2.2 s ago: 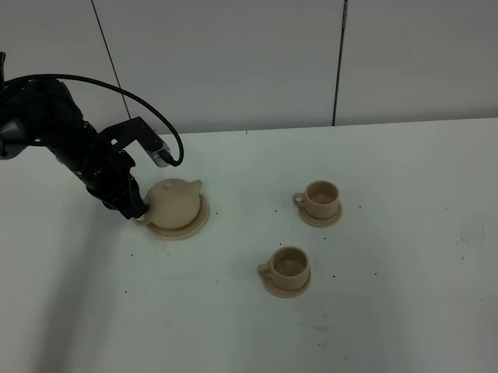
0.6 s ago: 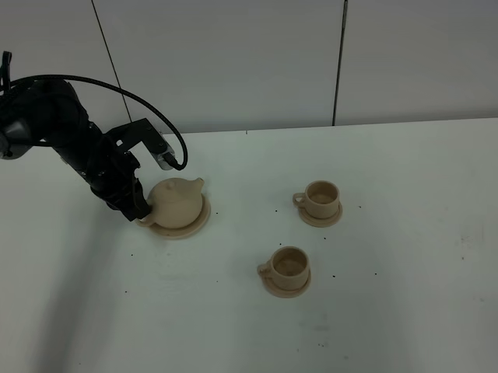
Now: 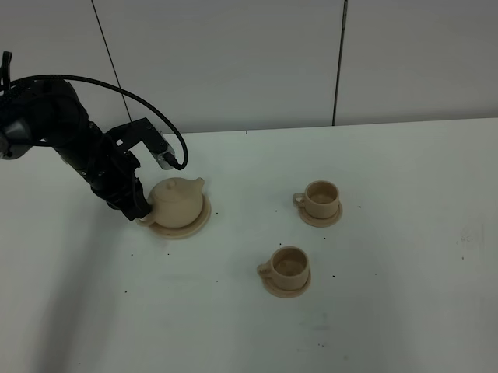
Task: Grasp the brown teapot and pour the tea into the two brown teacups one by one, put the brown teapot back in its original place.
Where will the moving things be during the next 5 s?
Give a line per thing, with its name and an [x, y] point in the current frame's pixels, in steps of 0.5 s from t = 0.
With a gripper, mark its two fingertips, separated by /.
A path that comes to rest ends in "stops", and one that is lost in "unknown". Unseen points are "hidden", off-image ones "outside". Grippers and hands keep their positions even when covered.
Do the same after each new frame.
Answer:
brown teapot: [174, 203] [174, 201] [174, 200] [173, 197] [174, 193] [177, 188] [187, 174] [199, 172] [210, 171] [224, 168] [241, 165]
black robot gripper: [145, 218]/[149, 213] [145, 216]/[149, 210] [145, 214]/[149, 209] [144, 211]/[148, 206] [144, 208]/[149, 203] [147, 203]/[152, 198] [157, 190]/[161, 184] [168, 187]/[173, 181] [180, 184]/[184, 179] [194, 181]/[199, 175] [212, 177]/[217, 172]

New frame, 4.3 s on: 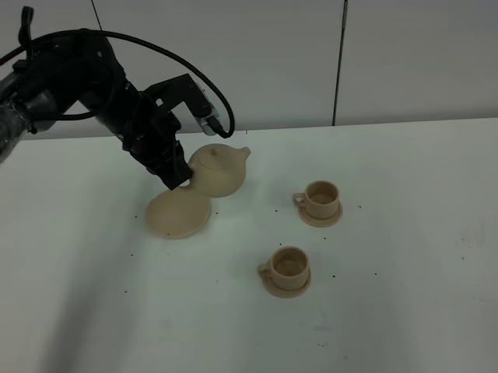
brown teapot: [216, 169] [234, 166] [251, 163] [262, 163] [265, 163] [264, 161] [266, 158] [274, 147] [296, 149] [293, 150] [288, 151]
black robot gripper: [186, 183]/[191, 177] [204, 179]/[209, 173] [222, 175]/[227, 170] [232, 176]/[237, 170] [236, 175]/[240, 170] [236, 174]/[240, 168] [237, 172]/[241, 166] [247, 164]/[251, 159] [269, 166]/[273, 160] [267, 166]/[271, 161] [262, 164]/[266, 159]

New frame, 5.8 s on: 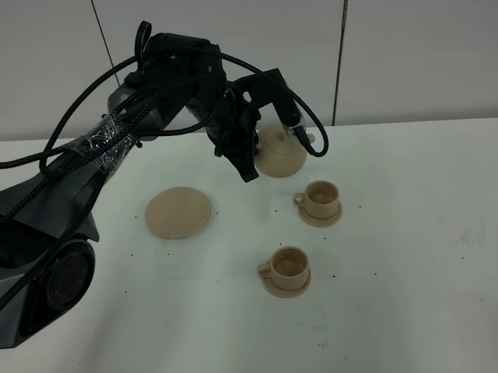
brown teapot: [280, 152] [281, 148] [282, 147] [282, 146] [281, 146] [282, 147] [282, 146] [286, 149] [287, 151] stops
black robot gripper: [254, 161]/[258, 155] [254, 158]/[258, 152] [255, 156]/[258, 151] [255, 154]/[258, 149] [255, 152]/[258, 147] [254, 151]/[258, 146] [255, 149]/[258, 144] [258, 149]/[261, 144] stops

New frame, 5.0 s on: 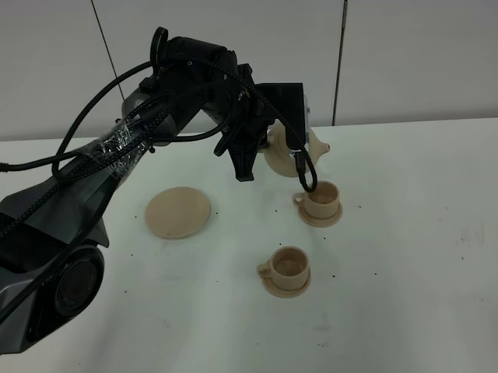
brown teapot: [290, 150] [288, 153] [286, 154] [284, 148] [281, 149] [278, 152] [274, 155] [272, 156] [274, 156] [277, 157] [278, 159]
black robot gripper: [261, 148]/[265, 142] [259, 150]/[263, 144] [257, 149]/[260, 144] [254, 144]/[257, 138] [252, 143]/[255, 138] [250, 145]/[253, 140] [247, 147]/[250, 142] [245, 147]/[248, 142] [246, 146]/[250, 141] [250, 147]/[253, 141] [251, 146]/[254, 141]

